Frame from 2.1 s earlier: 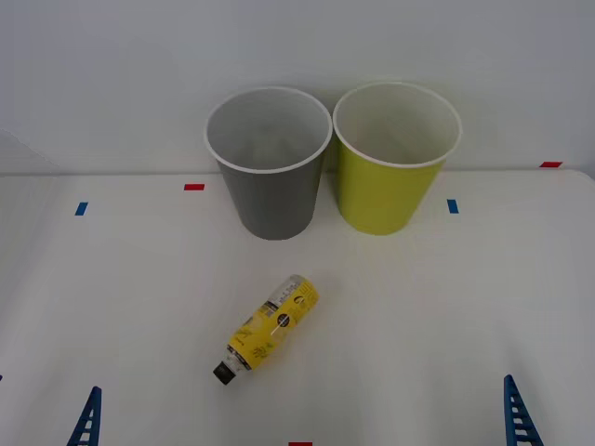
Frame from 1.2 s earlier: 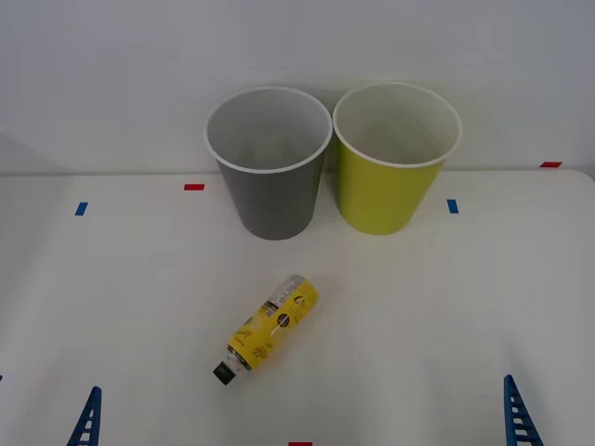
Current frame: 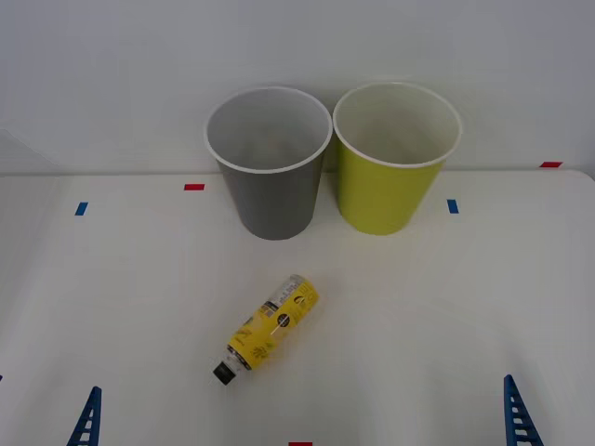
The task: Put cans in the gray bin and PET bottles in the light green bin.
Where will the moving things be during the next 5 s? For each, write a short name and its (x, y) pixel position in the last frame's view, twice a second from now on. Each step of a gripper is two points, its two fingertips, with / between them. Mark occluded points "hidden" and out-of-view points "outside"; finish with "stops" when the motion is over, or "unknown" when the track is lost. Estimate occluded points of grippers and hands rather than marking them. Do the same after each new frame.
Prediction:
robot's left gripper: (91, 392)/outside (91, 392)/outside (111, 402)/(26, 391) (119, 410)/(42, 384) (167, 414)/(106, 369) (204, 390)/(149, 341) (237, 369)/(188, 317) (261, 358)/(218, 305) (278, 344)/(238, 292) (295, 330)/(254, 280) (302, 331)/(259, 283)

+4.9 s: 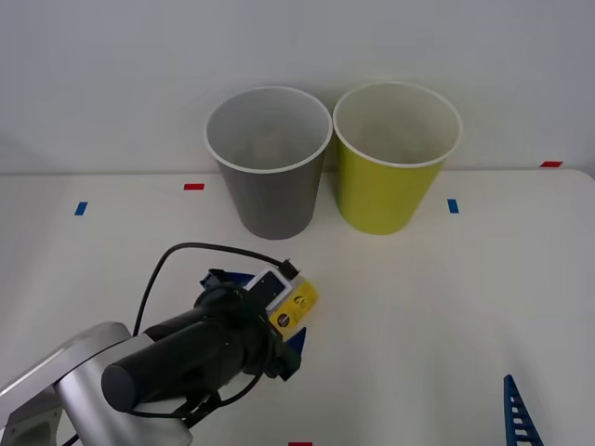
yellow-labeled PET bottle: (268, 327) (268, 327) (268, 327) (268, 327) (268, 327) (268, 327) (268, 327) (267, 328) (259, 323) (245, 315) (211, 284)
robot's left gripper: (301, 329)/(258, 281) (307, 326)/(265, 279) (310, 326)/(266, 283) (318, 323)/(273, 283) (317, 323)/(272, 287) (313, 328)/(268, 294) (311, 331)/(267, 297) (303, 325)/(275, 303) (293, 316)/(283, 308) (274, 296)/(263, 288) (244, 261)/(231, 252)

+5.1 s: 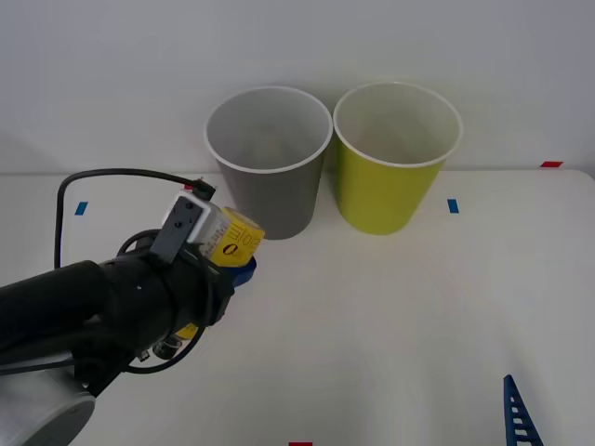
yellow-labeled PET bottle: (206, 280) (195, 225) (189, 168) (219, 95) (269, 51) (338, 31) (395, 22) (420, 12) (437, 13) (440, 26) (436, 25)
robot's left gripper: (243, 256)/(230, 247) (233, 202)/(219, 195) (226, 140)/(210, 133) (250, 49)/(232, 42) outside outside outside outside outside outside outside

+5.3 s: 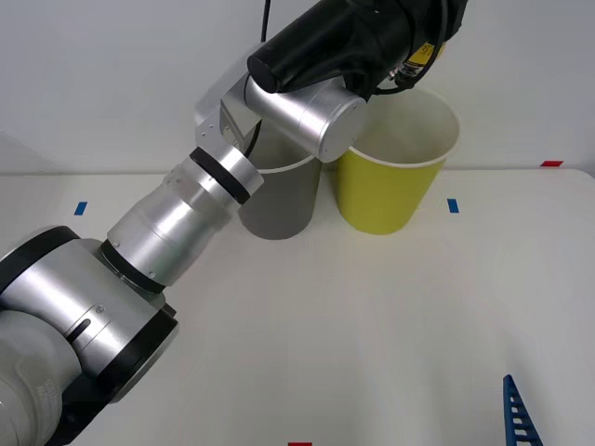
yellow-labeled PET bottle: (434, 23) (441, 31) (429, 80) (408, 153) (405, 168) (403, 169) stops
robot's left gripper: outside outside outside outside outside outside (352, 16)/outside (245, 83)/(170, 52) (172, 135)/(92, 113) (111, 205)/(24, 189) (97, 294)/(5, 279)

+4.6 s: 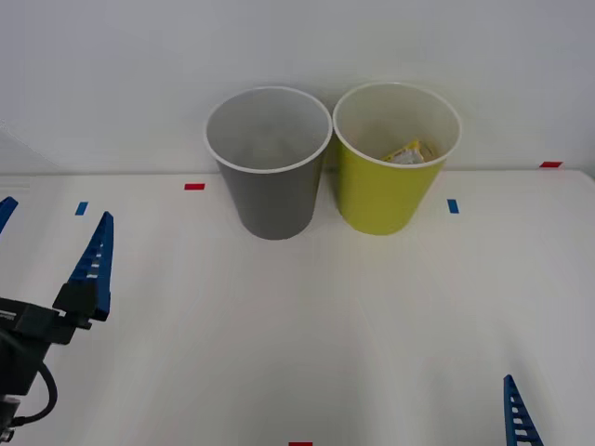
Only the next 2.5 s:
robot's left gripper: (103, 221)/(14, 207) (95, 318)/(3, 305) (88, 380)/outside (85, 406)/outside stops

